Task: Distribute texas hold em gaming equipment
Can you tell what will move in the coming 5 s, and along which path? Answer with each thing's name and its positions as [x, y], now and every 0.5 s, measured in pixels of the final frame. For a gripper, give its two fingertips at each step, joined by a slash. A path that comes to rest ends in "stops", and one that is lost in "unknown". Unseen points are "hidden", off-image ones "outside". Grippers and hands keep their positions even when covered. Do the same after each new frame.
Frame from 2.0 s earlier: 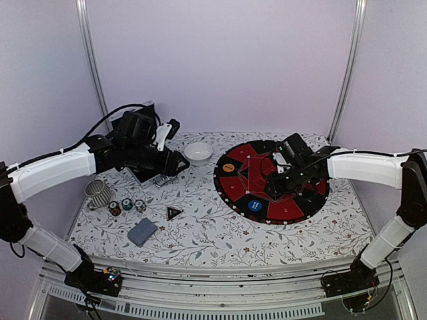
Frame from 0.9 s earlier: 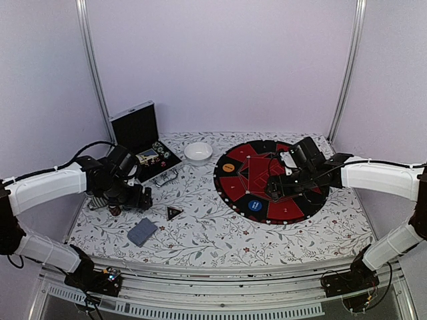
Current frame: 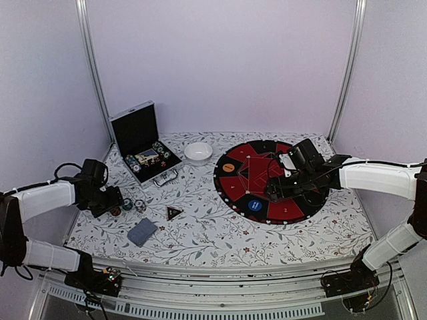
robot's left gripper: [106, 210]/[123, 201] [109, 211]/[122, 204] [108, 213]/[120, 207] [107, 213]/[120, 207] [107, 209]/[119, 203] [109, 210]/[120, 205] [108, 208]/[117, 204] [107, 190]/[116, 187] [128, 173]/[138, 173] [160, 168]/[169, 171] [206, 170]/[213, 175]
robot's right gripper: [265, 192]/[287, 188] [265, 193]/[287, 188] [264, 194]/[287, 189] [263, 195]/[286, 190] [263, 196]/[285, 191] [263, 196]/[285, 192] [263, 196]/[285, 192] [259, 189]/[281, 184] [261, 176]/[283, 173] [268, 166]/[290, 165] [273, 171]/[295, 171]

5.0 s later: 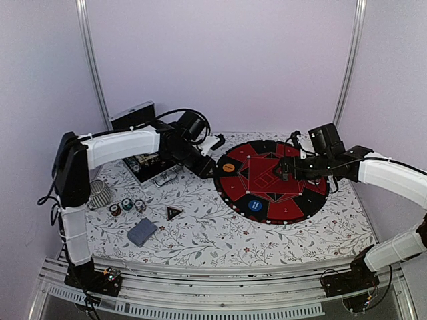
robot's left gripper: [209, 171]/[216, 176] [229, 189]/[235, 195] [239, 204]/[243, 211] [237, 202]/[242, 212] [238, 185]/[247, 199] [147, 161]/[163, 165] [114, 186]/[128, 186] [105, 208]/[121, 201] [106, 216]/[121, 210] [109, 215]/[122, 209] [111, 213]/[119, 210]
robot's right gripper: [273, 171]/[296, 171] [276, 176]/[299, 177] [278, 178]/[301, 178] [278, 179]/[301, 179] [279, 178]/[301, 179] [280, 179]/[302, 179] [280, 183]/[303, 182] stops

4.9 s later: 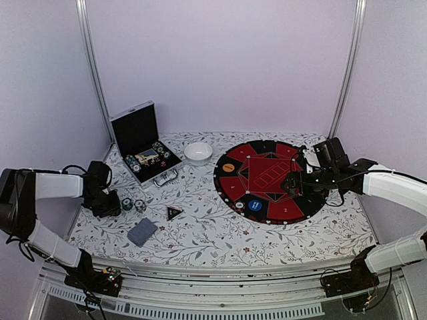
robot's left gripper: [111, 213]/[119, 210] [106, 206]/[114, 202] [150, 170]/[159, 172] [199, 175]/[206, 180] [218, 177]/[225, 182] [218, 176]/[225, 181] [216, 174]/[226, 181] [213, 151]/[226, 159] [131, 156]/[152, 157] [115, 196]/[131, 194] [120, 202]/[135, 200]
robot's right gripper: [282, 186]/[304, 184] [281, 186]/[304, 184] [280, 181]/[302, 180] [277, 178]/[299, 179] [276, 178]/[298, 179] [276, 178]/[298, 179] [276, 178]/[298, 180] [276, 178]/[298, 180] [277, 180]/[298, 181] [278, 184]/[299, 184] [278, 184]/[300, 184]

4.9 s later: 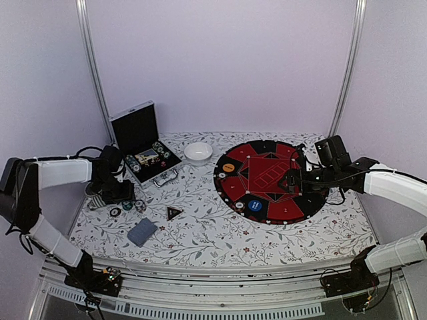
green and white poker chips: [127, 203] [127, 203] [127, 203] [127, 203] [127, 203] hidden hidden hidden hidden [209, 199] [208, 201]
robot's left gripper: [119, 201]/[135, 199] [121, 201]/[134, 199] [122, 202]/[136, 200] [118, 196]/[133, 194] [119, 200]/[135, 198] [119, 203]/[133, 201] [121, 204]/[131, 203] [119, 200]/[129, 199] [166, 171]/[175, 175] [202, 196]/[207, 206] [204, 199]/[208, 210]
robot's right gripper: [278, 184]/[300, 184] [278, 184]/[300, 184] [278, 184]/[299, 185] [278, 185]/[299, 185] [278, 185]/[299, 185] [278, 184]/[299, 185] [278, 184]/[299, 185] [278, 184]/[300, 184] [273, 176]/[290, 179] [234, 189]/[241, 194] [208, 191]/[212, 196]

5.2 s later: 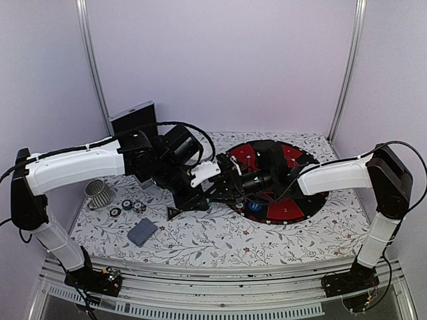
green and white poker chips: [207, 203] hidden hidden [298, 177] [318, 190] [320, 187] stops
robot's left gripper: [203, 198]/[207, 209] [202, 197]/[206, 207] [198, 186]/[207, 207] [173, 167]/[188, 183] [161, 167]/[177, 179] [156, 166]/[173, 177] [156, 166]/[172, 176] [154, 166]/[171, 176] [132, 180]/[154, 184] [123, 190]/[139, 189] [116, 194]/[131, 191]
robot's right gripper: [205, 196]/[209, 200] [205, 199]/[206, 201] [214, 197]/[215, 198] [301, 176]/[302, 177] [322, 188]/[323, 189] [324, 185]/[325, 187] [327, 185]/[330, 190] [330, 181]/[341, 190] [318, 171]/[337, 174] [316, 172]/[335, 176] [315, 179]/[334, 182]

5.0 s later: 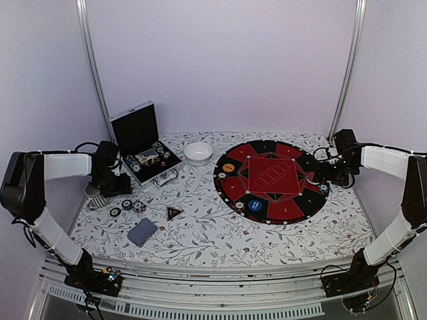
blue-green and white poker chips: [127, 205] [127, 205] [127, 205] [127, 205] [127, 205] [124, 188] hidden hidden hidden hidden [242, 193]
robot's left gripper: [116, 194]/[131, 192] [120, 200]/[134, 198] [120, 205]/[135, 203] [121, 205]/[134, 204] [123, 205]/[132, 204] [120, 186]/[130, 186] [182, 173]/[190, 180] [210, 194]/[216, 204] [210, 193]/[216, 203] [209, 192]/[214, 202] [196, 169]/[209, 187]
robot's right gripper: [315, 179]/[334, 182] [315, 182]/[334, 184] [314, 181]/[333, 184] [315, 180]/[334, 183] [314, 180]/[333, 183] [314, 174]/[333, 178] [297, 163]/[309, 170] [230, 189]/[238, 194] [208, 194]/[212, 200] [208, 196]/[208, 197] [250, 195]/[251, 196]

